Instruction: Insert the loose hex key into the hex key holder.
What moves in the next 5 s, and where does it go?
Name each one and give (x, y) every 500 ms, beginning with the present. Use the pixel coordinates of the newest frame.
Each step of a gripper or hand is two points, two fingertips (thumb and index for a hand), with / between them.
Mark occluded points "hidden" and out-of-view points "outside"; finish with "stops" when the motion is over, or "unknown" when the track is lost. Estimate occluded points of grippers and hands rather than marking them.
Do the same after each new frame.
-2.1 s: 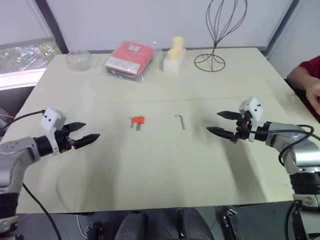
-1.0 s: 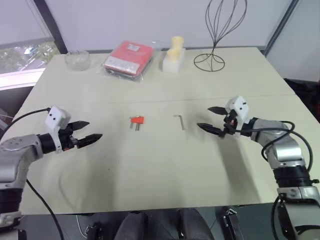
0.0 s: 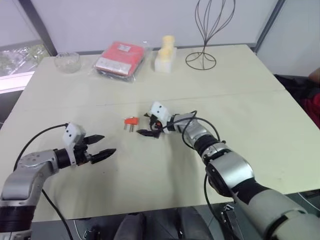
orange hex key holder: (131, 122) (130, 122) (129, 122) (135, 112) (150, 92) (154, 94) (152, 98) (154, 100) (144, 108) (138, 113) (139, 114)
left gripper: (117, 149)/(105, 136) (118, 152)/(105, 140) (120, 153)/(106, 141) (122, 137)/(108, 126) (136, 107)/(128, 97) (154, 104)/(147, 96) (157, 99)/(151, 95) (158, 101)/(154, 98) (149, 109)/(145, 107) (142, 114)/(139, 112) (144, 116)/(141, 113)
right gripper: (136, 131)/(143, 115) (132, 129)/(137, 117) (131, 126)/(133, 119) (139, 114)/(139, 109) (157, 95)/(155, 86) (160, 97)/(159, 88) (158, 101)/(156, 92) (158, 107)/(157, 85) (163, 114)/(168, 97) (163, 120)/(173, 110) (168, 119)/(172, 112)

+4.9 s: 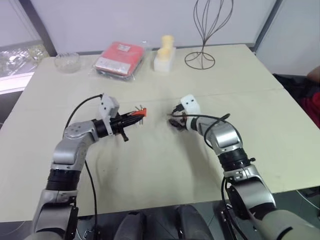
orange hex key holder: (139, 114) (139, 116) (152, 106) (165, 98) (167, 95) (166, 95) (165, 94) (165, 97) (166, 100) (166, 98) (167, 97)
silver hex key: (173, 120) (172, 121) (170, 78) (170, 72) (170, 73) (170, 73) (171, 73) (172, 76) stops
left gripper: (144, 116)/(141, 113) (143, 117)/(141, 115) (157, 107)/(153, 105) (169, 100)/(166, 97) (171, 96)/(168, 94) (170, 96)/(167, 93) (170, 95)/(166, 93) (170, 98)/(167, 96) (170, 101)/(167, 98) (171, 100)/(168, 97) (172, 98)/(169, 95)
right gripper: (168, 120)/(173, 112) (170, 117)/(170, 114) (168, 71)/(170, 69) (168, 64)/(170, 63) (168, 65)/(170, 64) (169, 65)/(170, 64) (170, 65)/(171, 64) (170, 68)/(172, 67) stops

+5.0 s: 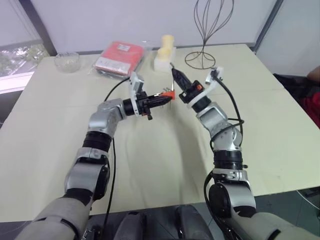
right gripper: (171, 70)/(173, 68) (170, 71)/(171, 69) (172, 68)/(174, 67) (170, 71)/(174, 70) (167, 81)/(176, 76) (165, 91)/(175, 80) (166, 87)/(178, 77) (171, 77)/(183, 71) (172, 73)/(176, 71) stops

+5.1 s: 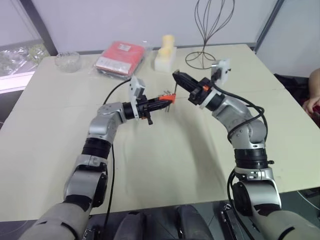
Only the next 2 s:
orange hex key holder: (167, 100) (168, 99) (168, 98) (168, 97) (156, 112)
silver hex key: (177, 82) (177, 83) (177, 85) (173, 93) (160, 112)
left gripper: (172, 101)/(169, 98) (173, 100)/(169, 98) (173, 99)/(170, 97) (172, 98)/(169, 96) (160, 113)/(157, 110)
right gripper: (173, 74)/(177, 72) (173, 75)/(177, 73) (173, 76)/(177, 75) (172, 85)/(182, 79) (175, 113)/(186, 102)
human hand: (318, 104)/(311, 112) (314, 103)/(310, 111) (311, 102)/(309, 110) (314, 109)/(309, 114) (318, 117)/(313, 121)

